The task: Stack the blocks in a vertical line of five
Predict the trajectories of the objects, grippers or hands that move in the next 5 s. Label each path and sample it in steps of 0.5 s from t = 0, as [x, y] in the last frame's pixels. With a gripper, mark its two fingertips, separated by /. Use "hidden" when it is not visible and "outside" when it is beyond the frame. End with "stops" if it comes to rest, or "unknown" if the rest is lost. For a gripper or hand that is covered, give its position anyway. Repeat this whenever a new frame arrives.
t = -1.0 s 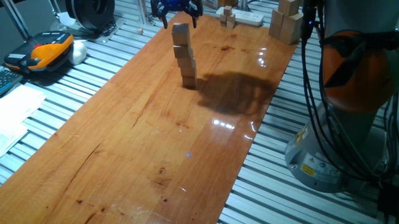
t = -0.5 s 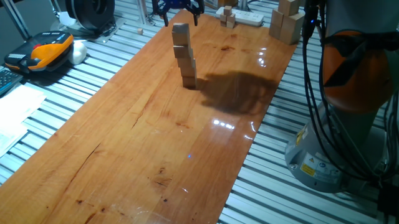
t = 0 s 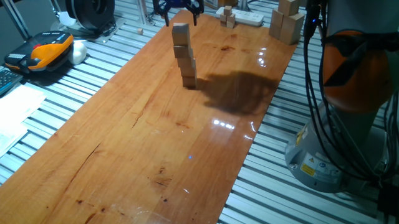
gripper: [168, 23]/[195, 23] [173, 26]/[190, 26] [174, 27]/[189, 27] [173, 28]/[186, 29] [176, 31]/[181, 31] [176, 37]/[176, 37] [173, 46]/[173, 46] [169, 52]/[169, 52] [168, 57]/[168, 57] [167, 62]/[167, 62] [168, 67]/[168, 67]

